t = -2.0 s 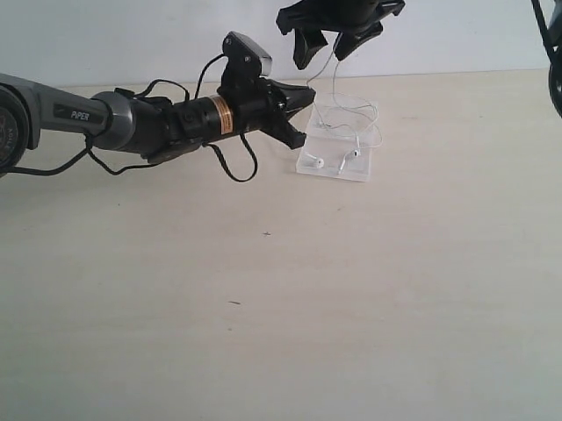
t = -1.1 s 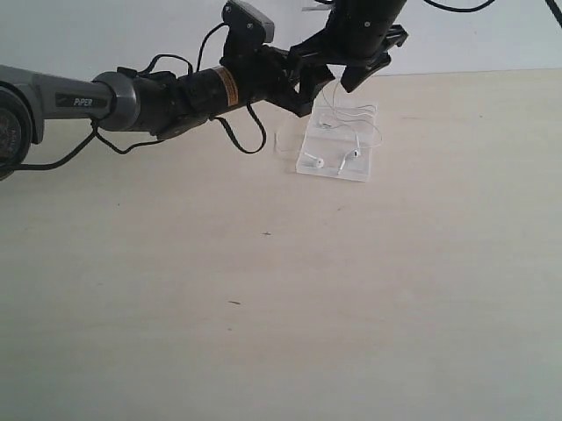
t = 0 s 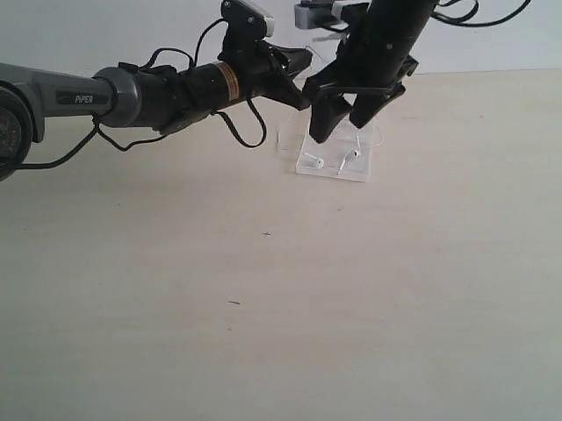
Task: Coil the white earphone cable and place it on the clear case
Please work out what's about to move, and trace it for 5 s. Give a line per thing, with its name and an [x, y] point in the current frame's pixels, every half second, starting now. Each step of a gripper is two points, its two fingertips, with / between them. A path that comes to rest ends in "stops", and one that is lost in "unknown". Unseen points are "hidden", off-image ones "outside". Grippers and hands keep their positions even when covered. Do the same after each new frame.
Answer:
white earphone cable: [333, 119] [338, 124] [341, 130] stops
robot's left gripper: [306, 55]/[307, 56] [319, 81]/[319, 82] [313, 108]/[319, 113] [295, 94]/[327, 119] [282, 117]/[310, 129] [286, 120]/[286, 120] [199, 128]/[200, 128] [138, 109]/[138, 109] [52, 121]/[53, 121] [2, 208]/[3, 208] outside
robot's right gripper: [313, 140]/[352, 127] [428, 24]/outside [446, 10]/outside [446, 2]/outside outside outside [510, 69]/[515, 68] [510, 110]/[510, 110] stops

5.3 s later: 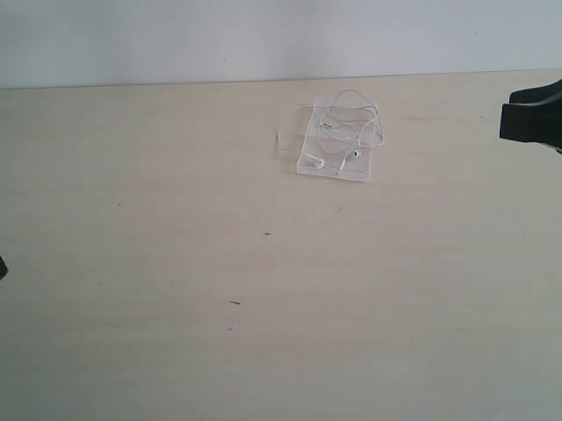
robot's left gripper: [3, 260]/[3, 260] [17, 292]/[17, 293] outside outside stops
robot's right gripper: [510, 110]/[510, 110] [510, 110]/[510, 110] [510, 110]/[510, 110] [510, 110]/[510, 110] [514, 107]/[514, 107] outside outside outside stops

